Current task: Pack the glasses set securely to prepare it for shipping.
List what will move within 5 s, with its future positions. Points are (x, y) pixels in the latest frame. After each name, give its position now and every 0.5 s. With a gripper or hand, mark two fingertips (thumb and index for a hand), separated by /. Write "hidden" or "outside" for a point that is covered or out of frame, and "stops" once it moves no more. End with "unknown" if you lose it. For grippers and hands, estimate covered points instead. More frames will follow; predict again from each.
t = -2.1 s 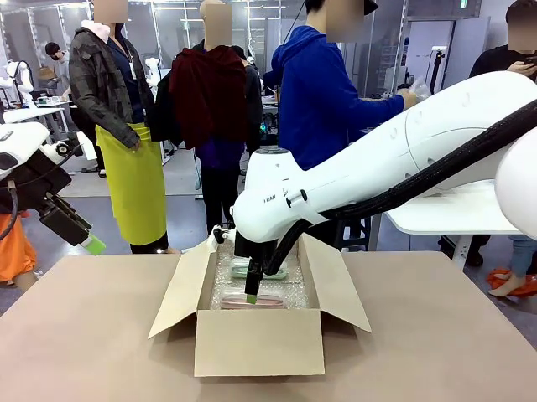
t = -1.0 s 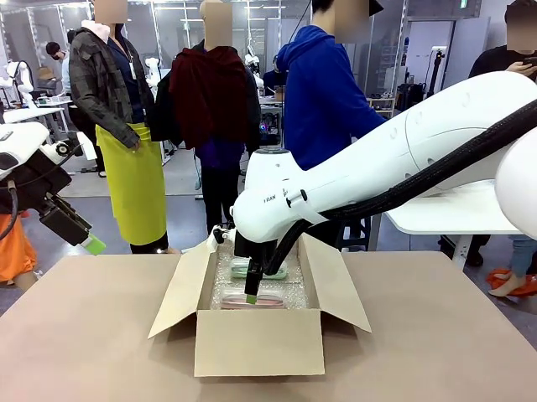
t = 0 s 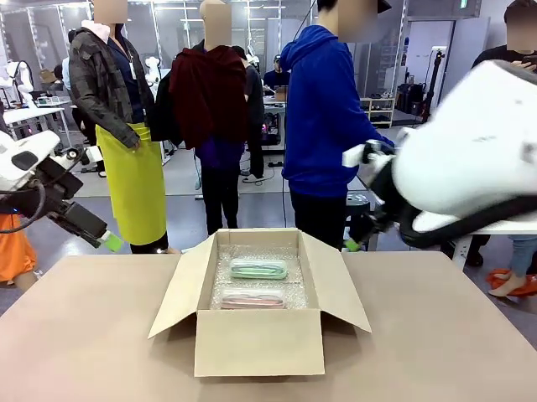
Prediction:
hand on the left: outside (400, 166)/(396, 172) (400, 165)/(396, 171) (391, 165)/(388, 174) (393, 175)/(387, 183) (392, 178)/(384, 187) (389, 179)/(382, 189) stops
robot's left gripper: (119, 247)/(103, 243) (149, 249)/(129, 268) (153, 241)/(134, 264) (158, 222)/(143, 250) (161, 230)/(154, 261) (164, 241)/(158, 272) (167, 243)/(162, 275) (169, 255)/(164, 286) (175, 263)/(169, 294) (182, 276)/(180, 288) (180, 277)/(180, 278)
robot's right gripper: (381, 231)/(351, 246) (437, 235)/(395, 240) (442, 238)/(398, 241) stops

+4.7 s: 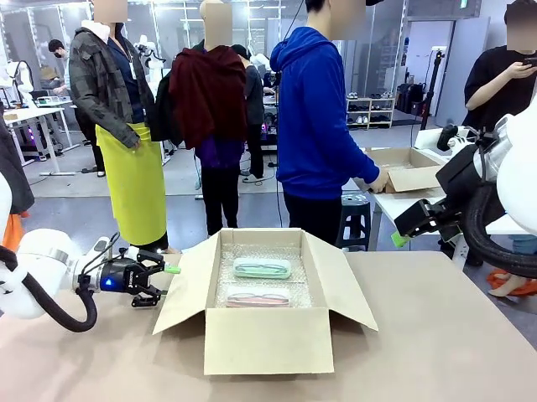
cardboard box with glasses cases: (265, 296) (266, 296) (267, 296) (267, 296) (238, 293) (187, 291) (133, 295) (86, 299) (79, 296) stops
green glasses case: (262, 268) (262, 268) (263, 268) (263, 268) (242, 265) (204, 264) (157, 267) (115, 269) (108, 267) stops
pink glasses case: (258, 298) (259, 298) (260, 298) (261, 298) (234, 295) (186, 294) (133, 298) (86, 301) (79, 298) stops
cardboard box with only bubble wrap: (401, 171) (401, 171) (401, 171) (401, 171) (401, 171) (401, 171) (400, 170) (397, 169) (388, 161) (374, 165) (347, 195)
hand on the left: (388, 179)/(380, 191) (388, 179)/(380, 191) (388, 179)/(380, 191) (388, 179)/(380, 191) (388, 179)/(380, 191) (388, 179)/(380, 191) (387, 179)/(379, 190) (381, 178)/(374, 188) (360, 166)/(355, 177) (334, 162)/(327, 174) (299, 175)/(294, 186)
hand on the right: outside outside outside outside outside outside outside outside (363, 148)/(359, 154) (362, 153)/(360, 158) (358, 177)/(360, 181)
robot's left gripper: (181, 278)/(180, 287) (179, 270)/(179, 276) (180, 272)/(180, 273) (180, 272)/(179, 273) (164, 257)/(164, 258) (111, 255)/(111, 256) (47, 256)/(47, 257) outside outside outside outside

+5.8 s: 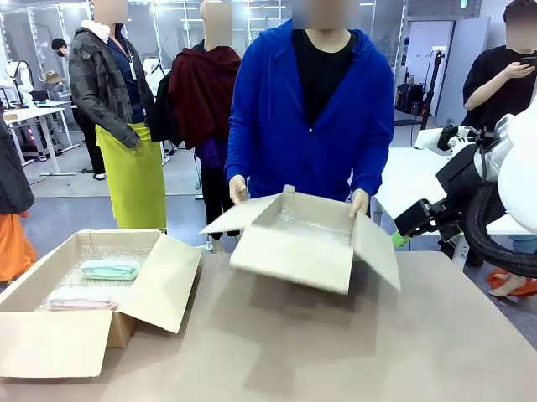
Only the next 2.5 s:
cardboard box with only bubble wrap: (304, 243) (280, 273) (257, 303) stops
hand on the left: (244, 195)/(240, 205) (224, 217)/(218, 224) (204, 240)/(196, 243) (209, 237)/(201, 242) (212, 237)/(205, 243) (274, 236)/(265, 244)
hand on the right: (352, 215)/(361, 218) (322, 224)/(332, 229) (293, 233)/(304, 241) (299, 229)/(308, 243) (326, 230)/(330, 240) (344, 223)/(346, 229)
robot's left gripper: outside outside (15, 268)/(23, 246) (33, 279)/(37, 255) stops

